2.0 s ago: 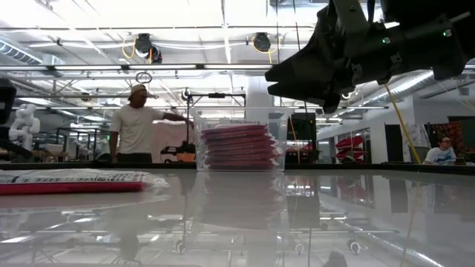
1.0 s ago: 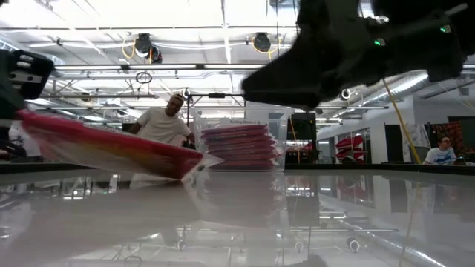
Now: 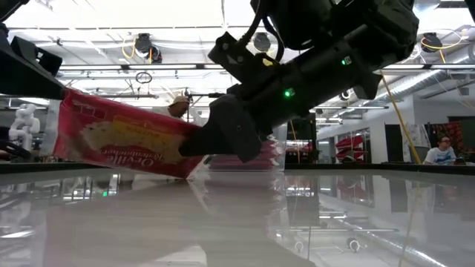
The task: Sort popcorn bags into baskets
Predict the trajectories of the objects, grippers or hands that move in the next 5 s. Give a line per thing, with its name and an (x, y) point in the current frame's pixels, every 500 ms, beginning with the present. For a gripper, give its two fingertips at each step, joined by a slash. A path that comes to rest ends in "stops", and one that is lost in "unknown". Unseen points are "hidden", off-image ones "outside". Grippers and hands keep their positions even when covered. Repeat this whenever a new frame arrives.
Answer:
red popcorn bag: (128, 135) (152, 136) (200, 100) (224, 30) hidden hidden hidden (186, 24) (173, 57) (152, 113) (162, 114)
robot's left gripper: (63, 93)/(63, 93) (103, 53)/(98, 51) (121, 82)/(120, 78) (152, 98)/(154, 95) (202, 18)/(202, 7) outside outside (174, 27)/(173, 26) (132, 100)/(131, 99) (97, 137)/(95, 136) (109, 122)/(108, 121)
robot's right gripper: (185, 151)/(191, 147) (199, 131)/(200, 131) (239, 88)/(239, 88) (262, 19)/(262, 20) outside outside outside (251, 36)/(255, 45) outside/(248, 6) (177, 22)/(183, 32) (183, 48)/(187, 57)

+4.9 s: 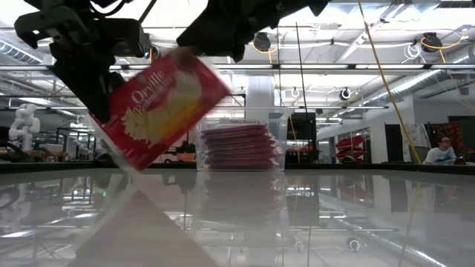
red popcorn bag: (160, 110) (167, 130) (168, 135) (174, 139) (196, 125) (226, 72) (236, 54) (233, 55) (237, 84) (240, 110) (237, 119)
robot's left gripper: (107, 123)/(105, 121) (116, 122)/(115, 122) (123, 119)/(122, 119) (137, 116)/(133, 114) (157, 85)/(155, 80) (167, 71)/(165, 63) (161, 80)/(159, 70) (160, 79)/(157, 69) (158, 78)/(154, 67) stops
robot's right gripper: (180, 42)/(185, 53) (198, 72)/(199, 75) (208, 104)/(210, 109) (215, 125)/(215, 125) (242, 111)/(242, 111) (259, 57)/(259, 57) (266, 42)/(266, 42) (256, 44)/(256, 44) (258, 76)/(258, 76) (259, 98)/(260, 98) (256, 104)/(257, 108)

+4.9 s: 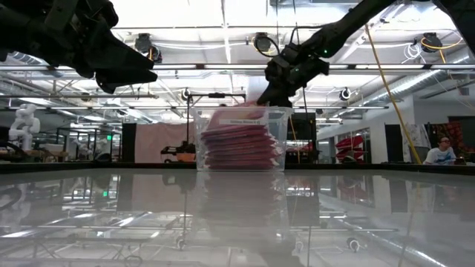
robot's left gripper: (157, 77)/(153, 66) (157, 77)/(153, 64) (157, 76)/(152, 63) (162, 70)/(159, 58) (164, 74)/(162, 63) (162, 77)/(161, 67) (165, 68)/(161, 59) (162, 54)/(162, 53) (160, 79)/(160, 79) (136, 75)/(136, 75) (126, 70)/(126, 70)
robot's right gripper: (258, 102)/(259, 105) (252, 104)/(255, 110) (257, 94)/(261, 98) (246, 93)/(249, 95) (246, 118)/(247, 118) (244, 111)/(244, 111) (243, 59)/(243, 60) (286, 53)/(286, 54) (329, 79)/(329, 80) (355, 76)/(354, 76) (349, 78)/(349, 78)

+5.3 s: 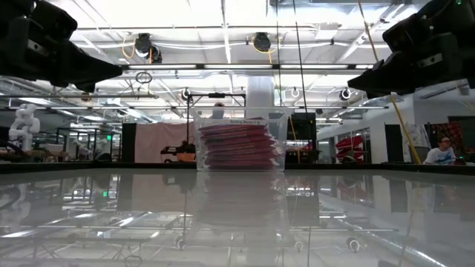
robot's left gripper: (122, 71)/(122, 71) (119, 70)/(119, 70) (119, 70)/(119, 70) (119, 73)/(119, 73) (119, 74)/(119, 74) (119, 70)/(119, 69) (107, 50)/(107, 50) (104, 52)/(104, 52) (111, 60)/(111, 60) (114, 71)/(113, 70) (114, 72)/(114, 71)
robot's right gripper: (349, 82)/(349, 82) (360, 81)/(360, 81) (363, 77)/(363, 77) (369, 80)/(369, 81) (377, 62)/(377, 62) (382, 61)/(382, 61) stops

